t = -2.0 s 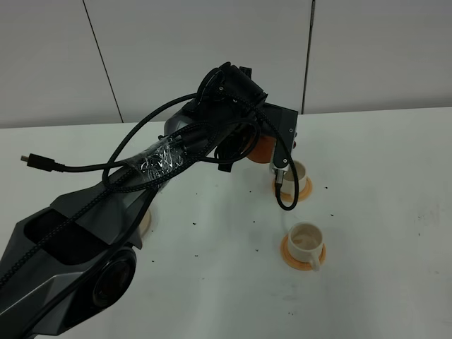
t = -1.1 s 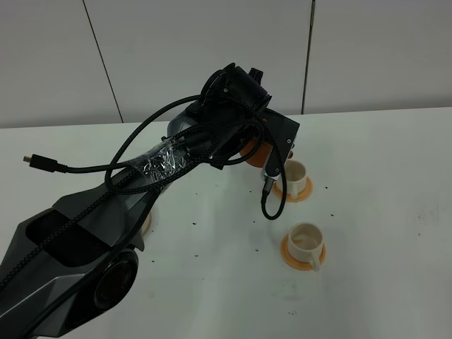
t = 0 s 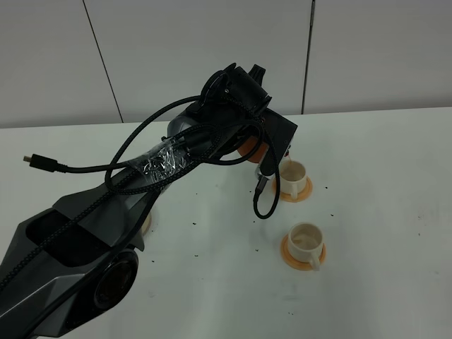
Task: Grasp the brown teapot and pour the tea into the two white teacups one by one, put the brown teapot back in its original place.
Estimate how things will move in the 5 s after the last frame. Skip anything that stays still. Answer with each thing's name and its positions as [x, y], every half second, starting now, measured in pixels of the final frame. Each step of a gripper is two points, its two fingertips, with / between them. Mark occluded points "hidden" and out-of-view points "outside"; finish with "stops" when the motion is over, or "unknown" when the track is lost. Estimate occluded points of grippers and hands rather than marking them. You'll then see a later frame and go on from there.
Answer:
brown teapot: [259, 141] [257, 140] [258, 138] [258, 138] [257, 137] [257, 134] [263, 131] stops
black robot gripper: [235, 131]/[235, 125] [234, 129]/[234, 123] [236, 126]/[236, 120] [236, 124]/[237, 118] [236, 122]/[236, 117] [236, 119]/[237, 113] [243, 115]/[244, 109] stops

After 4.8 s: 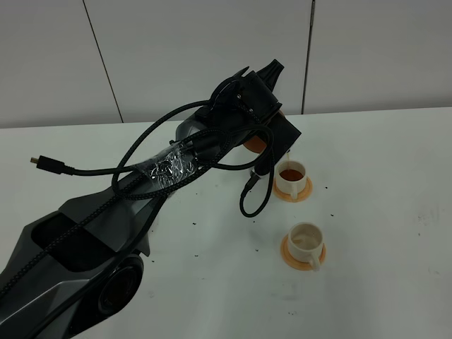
brown teapot: [263, 131] [263, 131] [263, 131] [265, 132] [266, 135] [263, 138] [258, 147] [251, 159] [251, 156] [251, 151] [249, 148]
black robot gripper: [244, 115]/[245, 109] [244, 115]/[245, 109] [244, 115]/[245, 109] [246, 115]/[247, 110] [248, 117]/[249, 111] [245, 121]/[245, 115] [238, 131]/[238, 125] [230, 145]/[230, 139] [227, 149]/[226, 144] [225, 153]/[224, 147] [222, 155]/[220, 149]

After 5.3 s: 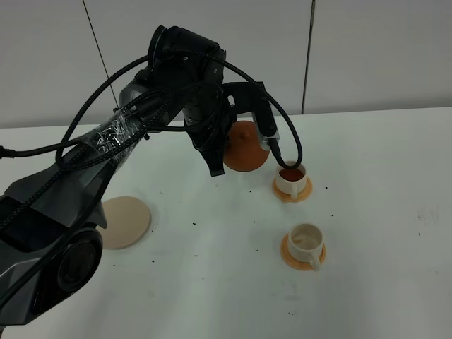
brown teapot: [245, 146] [246, 144] [257, 133] [271, 151] [290, 163] [289, 178] [251, 197] [240, 211] [241, 219] [241, 226] [242, 230]
black robot gripper: [218, 155]/[216, 149] [219, 152]/[217, 147] [227, 144]/[224, 138] [239, 164]/[237, 157] [256, 175]/[254, 169] [256, 189]/[253, 183] [218, 207]/[216, 201] [207, 218]/[206, 211] [208, 224]/[207, 217] [208, 230]/[208, 224] [210, 234]/[209, 227]

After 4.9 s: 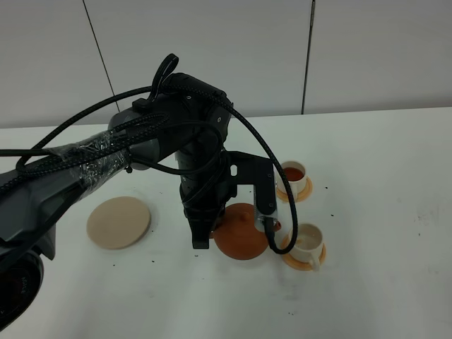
brown teapot: [242, 231] [245, 227] [243, 222] [245, 201] [253, 193] [259, 195] [265, 196] [267, 196] [267, 195] [269, 192] [276, 192]
black robot gripper: [209, 234]/[208, 228] [212, 231]/[212, 225] [211, 225]/[210, 219] [214, 200]/[214, 194] [223, 187]/[223, 181] [230, 184]/[231, 178] [237, 181]/[238, 175] [241, 178]/[242, 172] [242, 175]/[243, 169] [246, 170]/[247, 164] [256, 168]/[257, 161]

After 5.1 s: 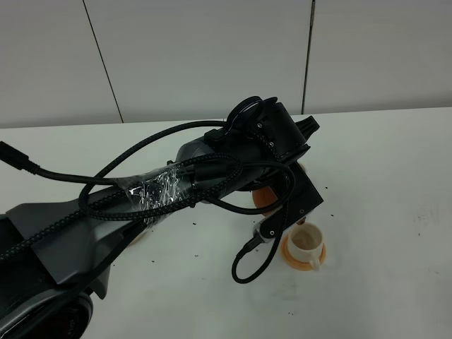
brown teapot: [278, 192] [277, 192] [276, 192] [275, 191] [275, 189] [280, 190] [286, 189] [291, 188] stops
black robot gripper: [258, 167]/[260, 161] [259, 167]/[260, 160] [260, 166]/[261, 159] [260, 164]/[261, 157] [260, 161]/[262, 155] [266, 162]/[267, 155] [273, 161]/[274, 154] [280, 159]/[281, 153] stops

